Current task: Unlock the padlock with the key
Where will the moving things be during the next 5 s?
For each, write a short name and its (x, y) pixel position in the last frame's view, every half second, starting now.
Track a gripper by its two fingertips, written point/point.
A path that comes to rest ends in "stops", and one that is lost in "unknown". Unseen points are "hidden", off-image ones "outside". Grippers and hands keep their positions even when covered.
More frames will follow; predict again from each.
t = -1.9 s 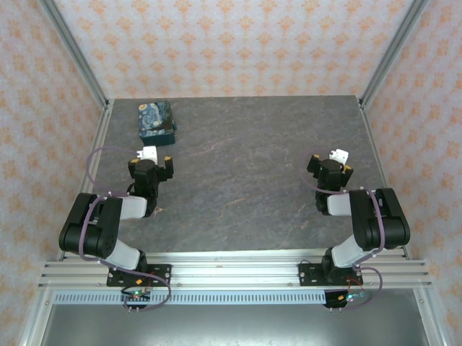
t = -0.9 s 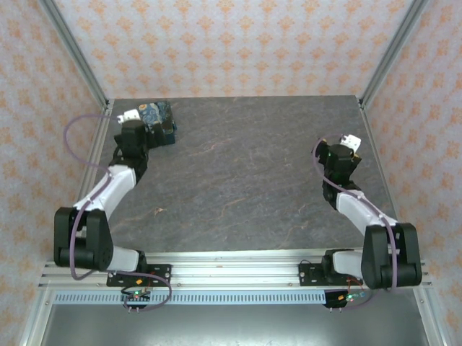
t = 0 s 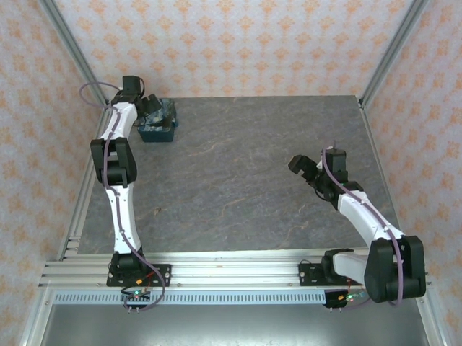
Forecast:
blue Starry Night tin box: (157, 120) (202, 118) (252, 133) (252, 133) (240, 137) (242, 142) (257, 157) (265, 172) (252, 175) (241, 177) (242, 174)
robot's left gripper: (134, 118)/(153, 106) (186, 116)/(203, 108) (222, 145)/(241, 140) (210, 126)/(228, 115) (212, 120)/(230, 108) (230, 118)/(245, 107) (263, 140)/(279, 132) (221, 128)/(240, 118) (209, 171)/(228, 160) (213, 167)/(229, 156) (218, 163)/(233, 150)
robot's right gripper: (294, 163)/(311, 176) (291, 168)/(310, 181) (283, 135)/(300, 150) (268, 118)/(282, 130) (234, 152)/(249, 160) (257, 151)/(274, 162) (292, 141)/(307, 157) (284, 141)/(298, 156) (258, 161)/(271, 175) (250, 158)/(263, 172) (252, 155)/(264, 171)

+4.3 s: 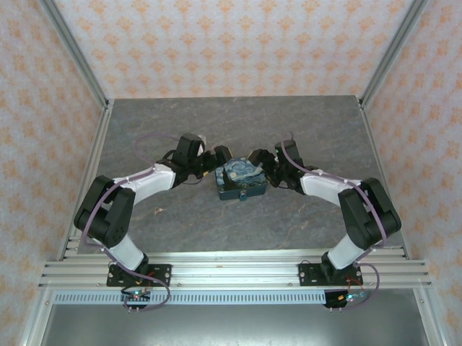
robot's left gripper: (212, 167)/(229, 156) (216, 166)/(231, 153) (218, 159)/(234, 146) (195, 145)/(213, 133) (164, 165)/(185, 150) (155, 199)/(167, 176) (160, 206)/(162, 191) (155, 211)/(155, 197) (155, 216)/(155, 206) (156, 216)/(156, 210) (156, 212)/(157, 211)
robot's right gripper: (251, 159)/(264, 173) (251, 157)/(264, 172) (252, 153)/(265, 169) (278, 143)/(295, 160) (296, 149)/(312, 166) (282, 157)/(295, 170) (267, 163)/(280, 175) stops

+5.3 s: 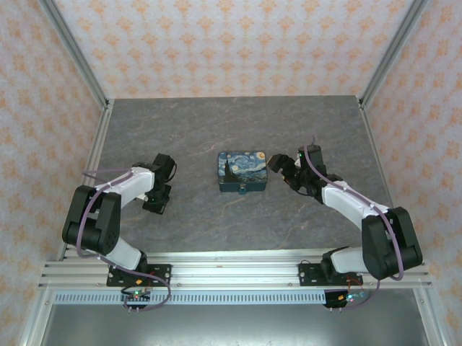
small brass keys on a ring: (162, 208) (168, 204) (200, 205) (224, 211) (249, 217) (258, 220) stops
robot's left gripper: (159, 207)/(159, 207) (170, 199)/(170, 199) (203, 199)/(203, 199) (247, 207)/(253, 205) (236, 199)/(260, 189) (211, 183)/(235, 171) (194, 183)/(215, 168) (191, 183)/(211, 167) stops
robot's right gripper: (270, 163)/(283, 175) (271, 162)/(284, 174) (272, 163)/(285, 176) (275, 166)/(289, 178) (272, 180)/(284, 189) (267, 211)/(276, 216) (266, 214)/(274, 220) (260, 214)/(268, 222) (260, 215)/(268, 222) (261, 219)/(266, 222) (263, 215)/(263, 215)

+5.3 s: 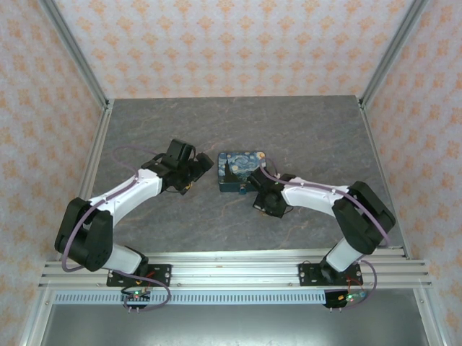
small brass keys on a ring: (263, 211) (271, 216) (271, 216) (271, 216) (271, 216) hidden hidden (270, 216) (270, 216) (270, 216) hidden
robot's right gripper: (267, 208)/(267, 208) (274, 211)/(281, 218) (262, 201)/(274, 204) (260, 213)/(271, 212) (265, 219)/(275, 217) (270, 219)/(274, 219) (269, 217)/(269, 217) (263, 206)/(264, 206) (258, 209)/(271, 208) (259, 214)/(271, 212) (261, 222)/(272, 220)

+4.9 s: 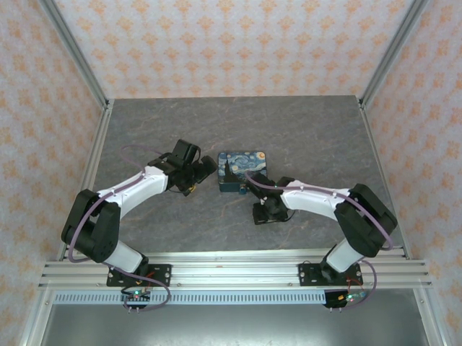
robot's left gripper: (195, 186)/(214, 169) (196, 186)/(214, 170) (196, 186)/(214, 170) (196, 186)/(215, 170) (215, 183)/(230, 168) (229, 180)/(239, 168) (242, 180)/(250, 170) (248, 180)/(252, 174) (248, 182)/(252, 177) (251, 180)/(251, 180) (250, 180)/(250, 180)
robot's right gripper: (260, 221)/(272, 219) (265, 220)/(272, 219) (268, 218)/(268, 218) (269, 213)/(269, 213) (252, 201)/(252, 201) (251, 192)/(251, 192) (250, 190)/(250, 190) (252, 189)/(252, 189) (251, 188)/(251, 188) (252, 189)/(252, 189) (263, 179)/(269, 184)

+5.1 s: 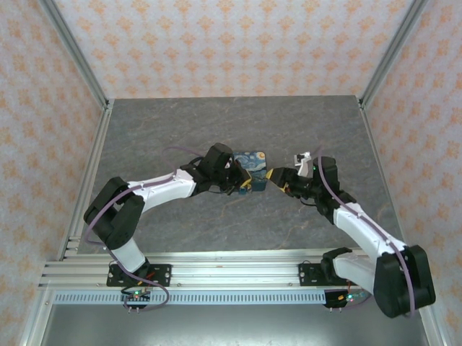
small brass keys on a ring: (248, 187) (245, 180) (249, 182) (252, 184) (251, 184) (250, 184) (250, 183) (250, 183) (250, 181) (247, 176) (250, 156)
robot's left gripper: (250, 179)/(250, 179) (245, 172)/(245, 172) (249, 173)/(249, 173) (251, 175)/(251, 175) (250, 175)/(250, 175) (249, 175)/(249, 175) (249, 174)/(249, 174) (249, 174)/(249, 174) (250, 173)/(250, 173) (246, 170)/(246, 170) (246, 149)/(246, 149)
robot's right gripper: (268, 175)/(273, 180) (270, 174)/(274, 179) (260, 175)/(263, 178) (256, 177)/(258, 179) (252, 178)/(254, 180) (251, 178)/(252, 179) (250, 178)/(253, 180) (251, 178)/(251, 178) (254, 175)/(258, 180) (266, 166)/(269, 171) (260, 153)/(261, 158)

